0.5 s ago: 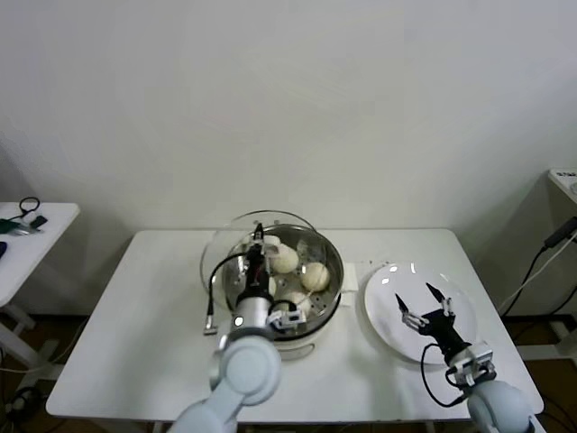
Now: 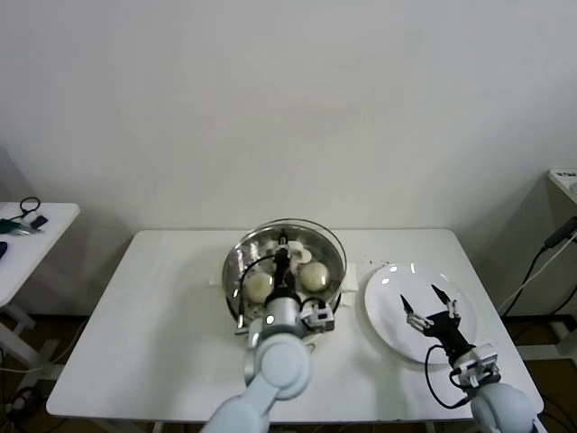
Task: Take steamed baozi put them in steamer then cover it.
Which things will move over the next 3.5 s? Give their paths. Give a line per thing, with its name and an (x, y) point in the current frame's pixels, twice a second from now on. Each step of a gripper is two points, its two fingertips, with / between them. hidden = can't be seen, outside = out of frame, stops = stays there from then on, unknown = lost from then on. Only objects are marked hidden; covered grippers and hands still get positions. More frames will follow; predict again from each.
robot's left gripper: (284, 229)/(284, 232) (284, 234)/(284, 237) (284, 237)/(284, 239) (283, 236)/(284, 243) (273, 231)/(278, 254) (241, 232)/(256, 259) (166, 254)/(201, 274) (127, 276)/(172, 282)

